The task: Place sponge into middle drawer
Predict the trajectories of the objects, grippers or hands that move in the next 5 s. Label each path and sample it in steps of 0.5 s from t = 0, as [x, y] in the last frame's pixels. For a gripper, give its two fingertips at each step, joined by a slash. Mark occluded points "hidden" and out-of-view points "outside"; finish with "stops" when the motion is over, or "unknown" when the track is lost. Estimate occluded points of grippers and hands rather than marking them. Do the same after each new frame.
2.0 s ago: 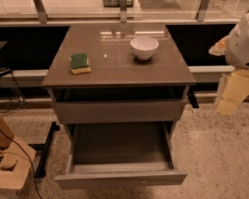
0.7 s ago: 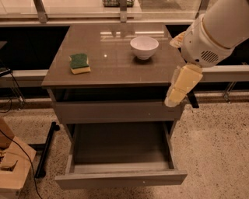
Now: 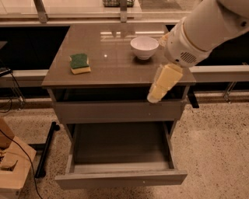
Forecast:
robot gripper: [152, 100]/[159, 41] [128, 92]/[138, 39] [122, 90]/[132, 40] [117, 89]/[127, 40] [103, 86]/[114, 42] [87, 82]/[99, 43] [76, 81]/[87, 45] [70, 80]/[82, 49] [69, 75]/[81, 51] [71, 73]/[81, 53] [72, 72]/[81, 53]

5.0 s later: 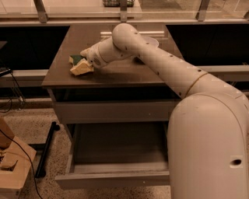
green and yellow sponge: [79, 63] [79, 63] [78, 63] [72, 60] [67, 57] [70, 58] [73, 58] [92, 74] [110, 92] [118, 101] [121, 109]
robot gripper: [72, 72]/[81, 53] [72, 70]/[80, 54] [74, 66]/[77, 57] [69, 63]/[72, 53] [64, 59]/[67, 49] [67, 60]/[71, 49] [71, 60]/[75, 49] [90, 77]/[95, 66] [109, 95]/[115, 84] [117, 103]/[122, 94] [121, 111]/[126, 103]

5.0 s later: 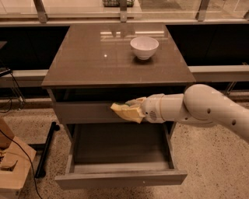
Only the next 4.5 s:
green and yellow sponge: [121, 109] [120, 117] [121, 129] [122, 138] [121, 142] [117, 143] [115, 145] [115, 146] stops
robot gripper: [121, 111]/[126, 103] [119, 119]/[124, 111] [121, 131]/[125, 124] [121, 140]/[126, 133] [119, 144]/[125, 137] [115, 145]/[120, 139] [113, 147]/[117, 140] [112, 149]/[117, 142] [109, 152]/[116, 142] [105, 155]/[115, 143]

